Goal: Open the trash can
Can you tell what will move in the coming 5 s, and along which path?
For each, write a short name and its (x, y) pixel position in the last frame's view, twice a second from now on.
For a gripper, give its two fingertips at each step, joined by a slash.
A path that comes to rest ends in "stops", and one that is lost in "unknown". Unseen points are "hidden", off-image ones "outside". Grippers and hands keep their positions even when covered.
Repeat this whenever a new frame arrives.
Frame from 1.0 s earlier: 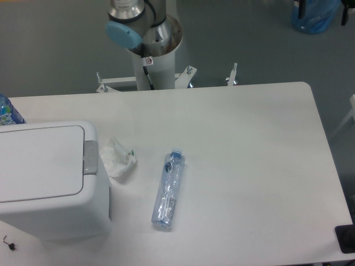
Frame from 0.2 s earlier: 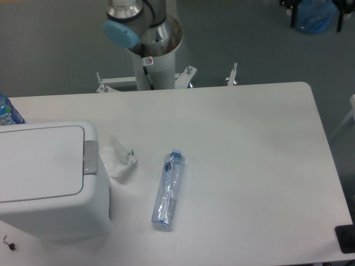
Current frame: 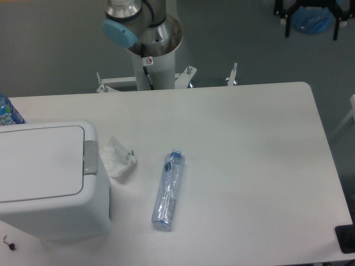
gripper: (337, 37)/(291, 36) (306, 66)/(259, 67) (256, 102)/(212, 101) (214, 135)/(171, 132) (184, 153)/(141, 151) (165, 158)/(122, 155) (150, 166)/(107, 165) (144, 168)/(101, 166) (141, 167)/(98, 165) (138, 168)/(96, 165) (140, 165)/(95, 162)

